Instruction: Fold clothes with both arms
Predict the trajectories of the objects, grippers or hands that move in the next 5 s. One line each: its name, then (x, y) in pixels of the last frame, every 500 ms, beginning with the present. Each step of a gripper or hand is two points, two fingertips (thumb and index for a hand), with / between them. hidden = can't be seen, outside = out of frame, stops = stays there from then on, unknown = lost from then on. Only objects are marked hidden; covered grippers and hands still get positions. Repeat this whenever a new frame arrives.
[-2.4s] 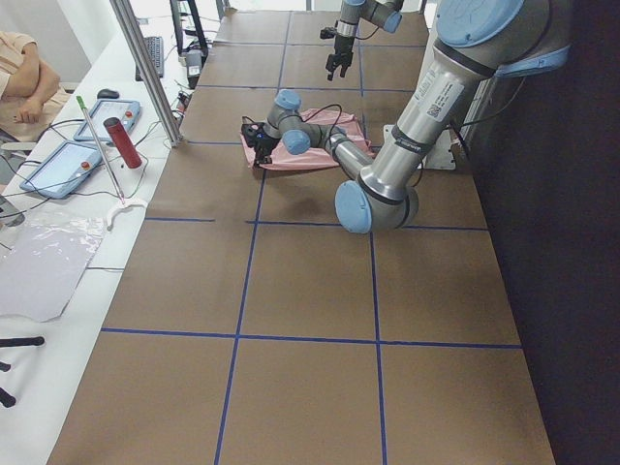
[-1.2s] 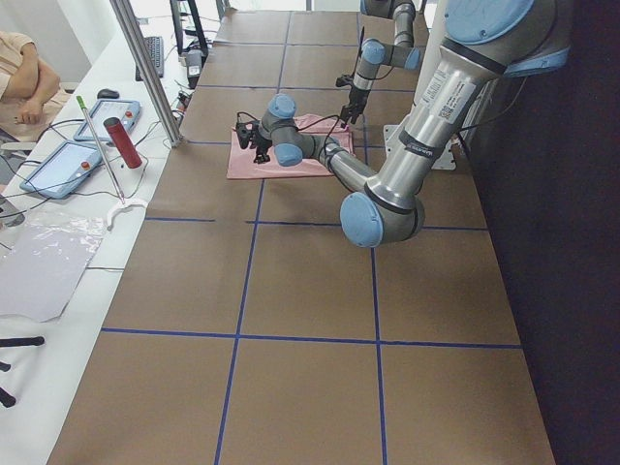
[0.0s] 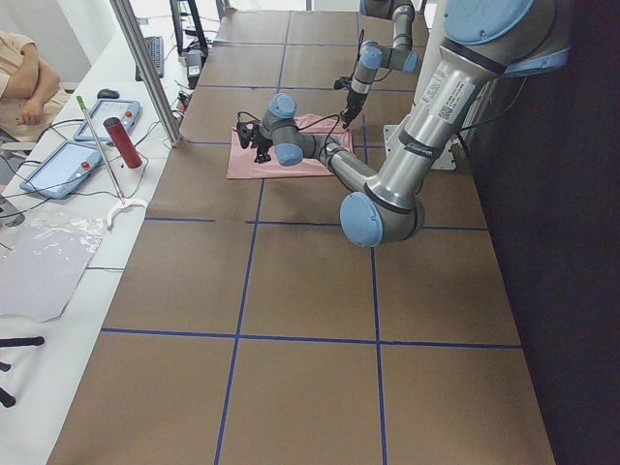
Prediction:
human hand on the right: (17, 117)/(23, 125) (17, 117)/(23, 125) (18, 117)/(24, 125) (18, 117)/(24, 125) (19, 117)/(25, 125) (20, 116)/(26, 123) (26, 111)/(32, 118) (44, 98)/(49, 105) (62, 84)/(67, 91) (70, 78)/(75, 85) (70, 78)/(75, 84)
robot's left gripper: (257, 162)/(254, 149) (257, 162)/(254, 150) (268, 157)/(264, 145) (315, 159)/(308, 146) (340, 168)/(333, 156) (350, 173)/(344, 162) (357, 174)/(352, 165) (354, 172)/(354, 171) (357, 155)/(357, 155) (357, 130)/(357, 130) (315, 134)/(314, 134)
robot's right gripper: (345, 130)/(346, 129) (346, 129)/(346, 129) (346, 125)/(347, 125) (347, 122)/(347, 122) (347, 121)/(347, 121) (348, 122)/(348, 122) (348, 122)/(348, 122) (348, 122)/(348, 122) (351, 115)/(352, 115) (353, 95)/(353, 95) (311, 97)/(311, 96)

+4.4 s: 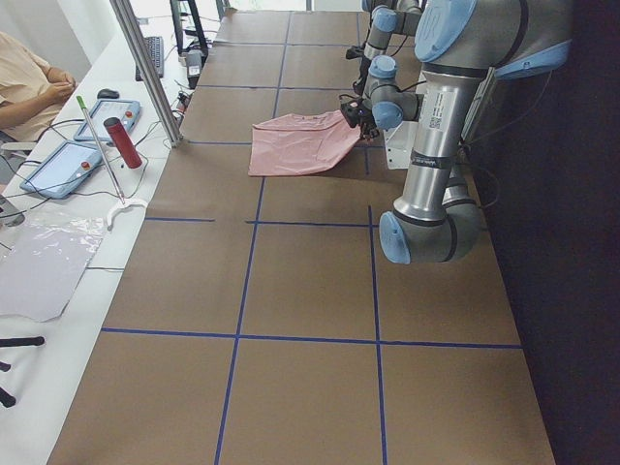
pink shirt: (301, 143) (297, 145) (292, 148) stops
robot's left gripper: (363, 134)/(362, 133) (328, 131)/(327, 131) (293, 144)/(292, 144) (278, 153)/(278, 153) (269, 158)/(269, 157) (243, 176)/(241, 168) (238, 177)/(237, 164) (230, 203)/(233, 188) (232, 248)/(241, 231) (261, 310)/(272, 282) (278, 336)/(287, 300)
robot's right gripper: (358, 99)/(358, 99) (324, 95)/(324, 95) (290, 106)/(290, 106) (282, 111)/(282, 111) (279, 112)/(280, 112) (251, 119)/(257, 116) (236, 97)/(249, 91) (243, 55)/(251, 49) (271, 16)/(273, 8) outside (313, 1)/outside

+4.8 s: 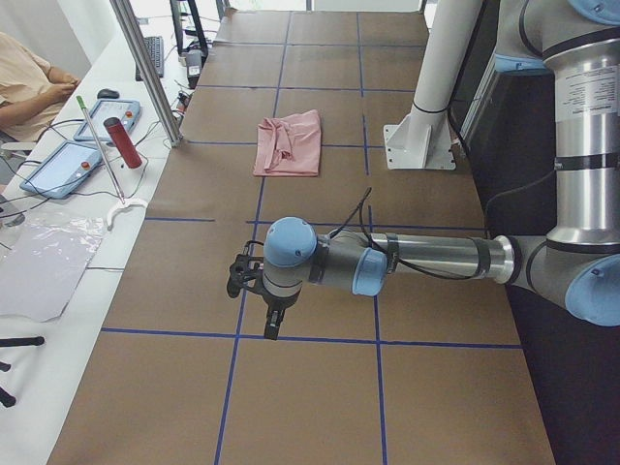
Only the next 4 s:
human hand on the right: (75, 78)/(80, 82) (78, 74)/(83, 79) (81, 70)/(86, 76) (83, 69)/(88, 75) (80, 73)/(85, 79) (76, 78)/(80, 84) stops
robot's left gripper: (272, 331)/(281, 296) (287, 338)/(295, 302) (281, 325)/(293, 291) (283, 315)/(294, 283) (298, 329)/(305, 296) (299, 329)/(306, 296) (296, 327)/(304, 294) (297, 330)/(305, 297) (300, 340)/(306, 306)
robot's right gripper: (311, 0)/outside (316, 3)/outside stops

